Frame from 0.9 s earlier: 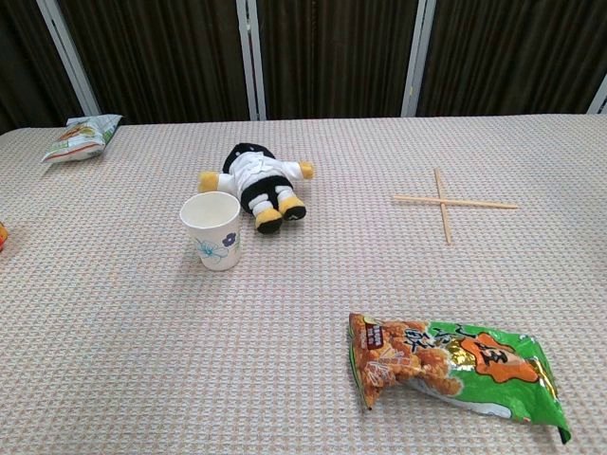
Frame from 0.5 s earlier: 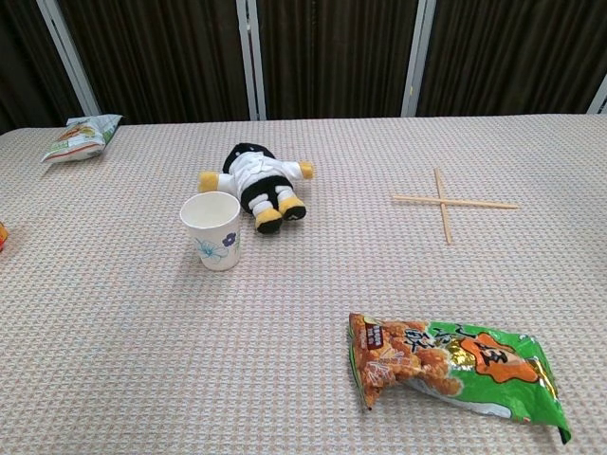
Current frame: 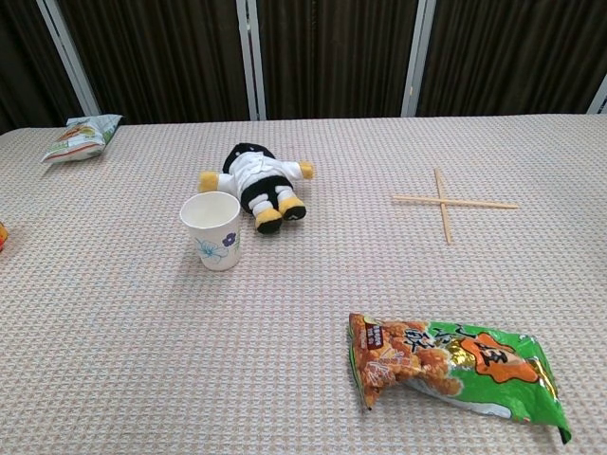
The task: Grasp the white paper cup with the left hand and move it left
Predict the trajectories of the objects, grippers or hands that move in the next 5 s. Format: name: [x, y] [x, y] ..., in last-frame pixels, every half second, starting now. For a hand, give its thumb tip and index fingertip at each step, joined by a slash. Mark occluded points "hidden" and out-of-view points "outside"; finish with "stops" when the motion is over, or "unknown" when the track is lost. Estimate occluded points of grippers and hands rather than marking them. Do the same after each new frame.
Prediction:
white paper cup with flowers: [213, 230] [213, 230] [213, 230] [213, 230] [211, 235] [234, 235] [205, 240] [178, 246] [176, 253] [186, 255] [229, 237]
left robot hand: outside [32, 221]/[68, 141] [137, 237]/[175, 142] [191, 241]/[218, 172] [207, 247]/[218, 200] [231, 246]/[231, 202] [188, 255]/[202, 194] [160, 263]/[184, 196] [175, 272]/[193, 219] [201, 279]/[208, 235] [251, 257]/[244, 208]

